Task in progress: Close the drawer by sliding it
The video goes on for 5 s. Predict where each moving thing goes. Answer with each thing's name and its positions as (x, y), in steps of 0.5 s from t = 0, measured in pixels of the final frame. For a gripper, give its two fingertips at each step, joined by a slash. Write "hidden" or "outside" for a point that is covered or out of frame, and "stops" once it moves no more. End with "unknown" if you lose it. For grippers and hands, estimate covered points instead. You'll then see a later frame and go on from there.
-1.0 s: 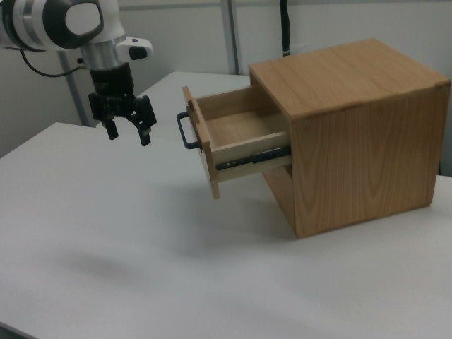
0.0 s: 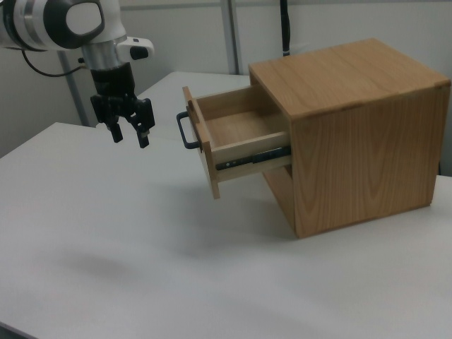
wooden drawer with black handle: (237, 138) (237, 138) (237, 138) (237, 138) (237, 138) (237, 138) (244, 136) (266, 131) (287, 125) (303, 122) (306, 121)
gripper: (146, 146)/(121, 142) (135, 148)/(133, 148) (128, 148)/(127, 148) (137, 149)/(136, 148) (156, 150)/(156, 149) (172, 150)/(171, 149) (187, 152)/(187, 151) (207, 153)/(207, 153) (241, 146)/(240, 145) (259, 130)/(258, 129) (261, 130)/(260, 129)

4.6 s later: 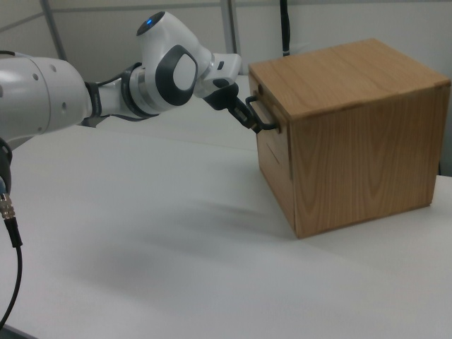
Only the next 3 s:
gripper: (260, 130)/(260, 129) (261, 130)/(260, 129) (262, 128)/(262, 127) (256, 126)/(255, 125) (210, 136)/(210, 135) (155, 141)/(154, 140) (136, 142)/(130, 141)

